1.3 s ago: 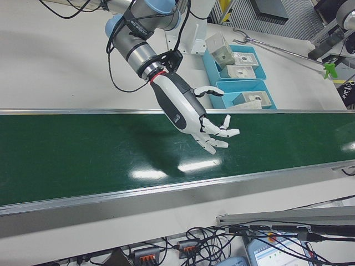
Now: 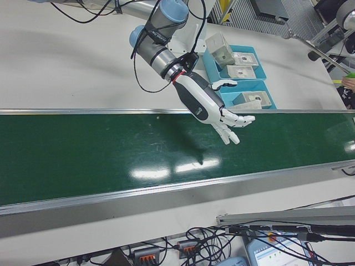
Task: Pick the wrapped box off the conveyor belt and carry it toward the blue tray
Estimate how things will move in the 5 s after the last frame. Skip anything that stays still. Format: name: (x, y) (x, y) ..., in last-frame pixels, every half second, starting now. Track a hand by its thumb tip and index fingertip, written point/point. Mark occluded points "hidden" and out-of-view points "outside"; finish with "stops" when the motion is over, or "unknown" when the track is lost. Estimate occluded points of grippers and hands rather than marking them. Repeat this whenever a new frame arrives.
large wrapped white box: hidden hidden hidden (353, 122) (351, 122) (350, 122) (348, 122) (345, 121) (343, 120) (340, 120) (336, 119)
reacher tool with green handle: (323, 55) (315, 70) (307, 84) (300, 98) (300, 98) (301, 98) (301, 99) (299, 101) (297, 103) (303, 83) (306, 68)
small white box: (244, 107) (244, 107) (244, 107) (244, 107) (245, 106) (246, 105) (246, 104) (247, 104) (247, 102) (255, 74) (259, 54)
white five-fingered robot hand: (237, 84)/(255, 118) (237, 80)/(254, 117) (237, 77)/(254, 115) (237, 74)/(254, 114) (235, 78)/(251, 116) (234, 82)/(248, 117) (233, 86)/(247, 118) (233, 88)/(248, 118) (232, 91)/(248, 117) (233, 89)/(248, 118) (233, 86)/(247, 119)
human hand: (344, 78)/(342, 83) (344, 81)/(339, 86) (343, 83)/(336, 90) (342, 86)/(334, 94) (341, 88)/(334, 96) (340, 90)/(333, 97) (339, 93)/(332, 100) (337, 97)/(331, 103) (335, 100)/(329, 107) (341, 92)/(335, 98) (344, 85)/(338, 91)

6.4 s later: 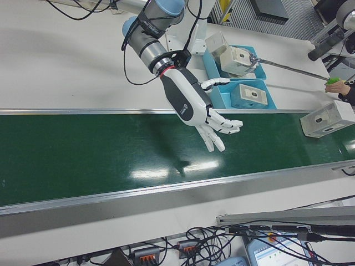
large wrapped white box: (328, 119) (324, 119) (319, 119) (314, 119) (311, 119) (304, 119) (297, 119) (292, 119) (286, 119) (281, 119) (276, 119)
reacher tool with green handle: (290, 68) (282, 68) (289, 69) (298, 70) (302, 69) (304, 70) (306, 70) (320, 71) (337, 71) (324, 65) (296, 57)
small white box: (237, 61) (234, 62) (233, 62) (234, 62) (234, 62) (234, 62) (234, 62) (274, 64) (323, 67) hidden hidden
white five-fingered robot hand: (230, 81)/(242, 123) (226, 88)/(237, 129) (226, 89)/(237, 129) (227, 89)/(237, 128) (227, 89)/(238, 127) (227, 88)/(238, 127) (228, 88)/(239, 126) (230, 88)/(241, 124) (232, 89)/(244, 122) (233, 88)/(244, 123) (232, 86)/(242, 127)
human hand: (332, 83)/(325, 87) (324, 82)/(316, 86) (331, 84)/(324, 89) (340, 86)/(334, 91) (345, 86)/(339, 91) (345, 83)/(338, 88) (345, 80)/(336, 84) outside outside outside (337, 69)/(329, 73)

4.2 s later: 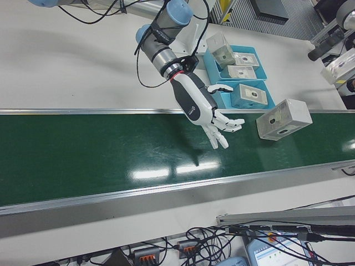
large wrapped white box: (284, 119) (279, 119) (274, 119) (267, 119) (261, 120) (257, 119) (253, 118) (253, 111) (256, 95) (260, 87) (264, 80)
reacher tool with green handle: (343, 71) (315, 62) (297, 56) (317, 60) (336, 63) (320, 64) (304, 64) (300, 57) (313, 39) (310, 46) (305, 56)
small wrapped white box: (220, 50) (220, 50) (229, 52) (272, 61) (313, 69) (310, 77) (306, 86) (305, 90) stops
small wrapped white box: (238, 73) (238, 73) (238, 73) (238, 73) (238, 73) (238, 73) (238, 72) (247, 55) (268, 15) hidden hidden
white five-fingered robot hand: (233, 90)/(245, 121) (232, 87)/(243, 125) (232, 86)/(242, 128) (234, 90)/(245, 129) (235, 93)/(248, 130) (239, 96)/(255, 131) (243, 100)/(263, 132) (248, 95)/(271, 120) (254, 79)/(278, 93) (258, 71)/(282, 88) (260, 65)/(285, 88)
human hand: outside outside (337, 69)/(329, 73) outside outside outside outside (350, 64)/(345, 68) (350, 63)/(344, 67) (348, 66)/(342, 69) (346, 70)/(340, 73)

